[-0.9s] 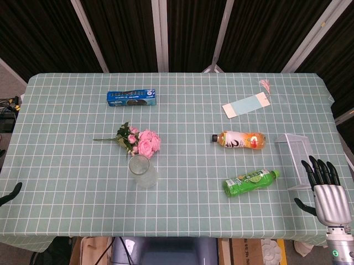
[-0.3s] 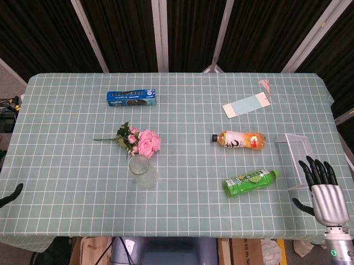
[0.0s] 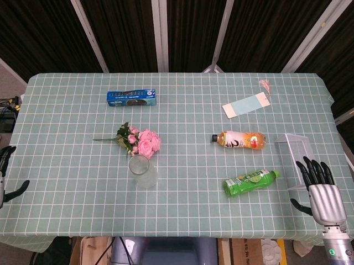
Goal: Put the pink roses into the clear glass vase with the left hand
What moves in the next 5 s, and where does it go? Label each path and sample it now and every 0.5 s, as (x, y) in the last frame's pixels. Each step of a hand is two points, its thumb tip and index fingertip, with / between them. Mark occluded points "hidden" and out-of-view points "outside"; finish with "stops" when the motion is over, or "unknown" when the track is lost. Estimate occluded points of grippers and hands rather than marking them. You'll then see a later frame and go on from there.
pink rose bouquet: (135, 141) (135, 141) (135, 141) (135, 141) (136, 142) (136, 136) (116, 115) (105, 111) (128, 129) (149, 145) (149, 152)
left robot hand: (28, 181)/(15, 147) (61, 161)/(58, 123) (111, 153)/(116, 118) (124, 154)/(131, 122) (133, 153)/(142, 129) (133, 148)/(139, 124) (114, 131)/(113, 101) (111, 135)/(107, 105) (130, 153)/(131, 122) (145, 166)/(150, 135) (145, 169)/(150, 138)

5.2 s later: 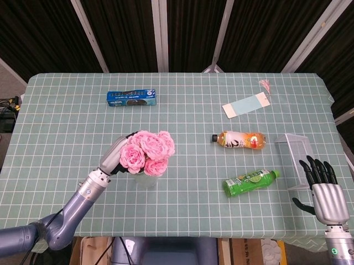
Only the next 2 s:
pink rose bouquet: (146, 155) (144, 164) (141, 168) stops
left robot hand: (142, 170)/(149, 137) (134, 177)/(155, 138) (113, 176)/(133, 136) (74, 179)/(82, 141) (44, 187)/(43, 149)
right robot hand: (293, 198)/(300, 161) (293, 198)/(300, 160) (293, 198)/(301, 160) (291, 199)/(297, 162) (288, 201)/(291, 163)

